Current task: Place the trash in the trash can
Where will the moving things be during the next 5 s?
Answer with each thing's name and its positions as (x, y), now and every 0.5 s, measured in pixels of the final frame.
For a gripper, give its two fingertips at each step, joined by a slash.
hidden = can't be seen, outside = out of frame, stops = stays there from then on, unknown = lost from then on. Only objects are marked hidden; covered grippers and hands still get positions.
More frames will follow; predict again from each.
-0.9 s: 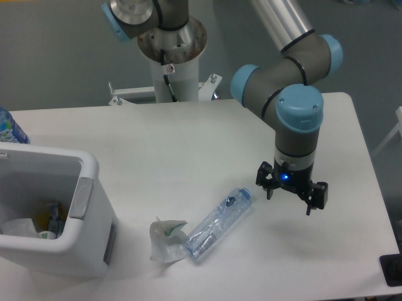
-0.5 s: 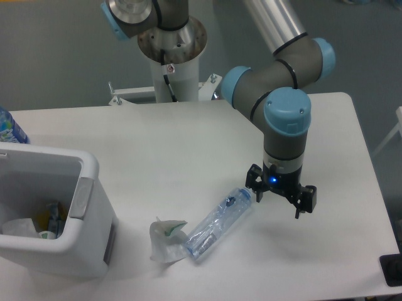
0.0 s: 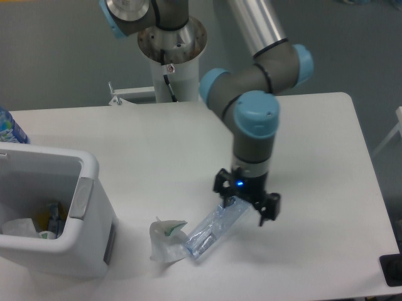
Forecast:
crumpled white plastic wrapper: (168, 241) (168, 241) (168, 241) (169, 243) (165, 248) (156, 248) (97, 217) (54, 205) (55, 216) stops
clear plastic bottle: (219, 224) (219, 224) (219, 224) (217, 222) (212, 218) stops
gripper: (265, 221)/(231, 205) (209, 227)/(181, 206) (188, 229)/(163, 206) (175, 222)/(175, 222) (169, 227)/(169, 227) (165, 225)/(165, 225) (120, 185)/(120, 185) (52, 163)/(41, 151) (79, 176)/(44, 141) (192, 229)/(152, 202) (221, 254)/(186, 232)

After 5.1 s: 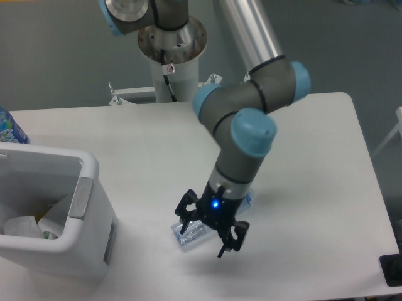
clear plastic bottle: (212, 218) (212, 218) (212, 217) (211, 213) (212, 214) (211, 226) (177, 223) (101, 199) (35, 190) (52, 201) (62, 201)
gripper: (222, 254)/(187, 233) (206, 244)/(178, 221) (202, 246)/(176, 222) (195, 246)/(174, 226) (189, 238)/(186, 234) (202, 255)/(199, 252) (174, 246)/(169, 242) (82, 207)/(76, 202) outside outside (63, 228)/(19, 185)

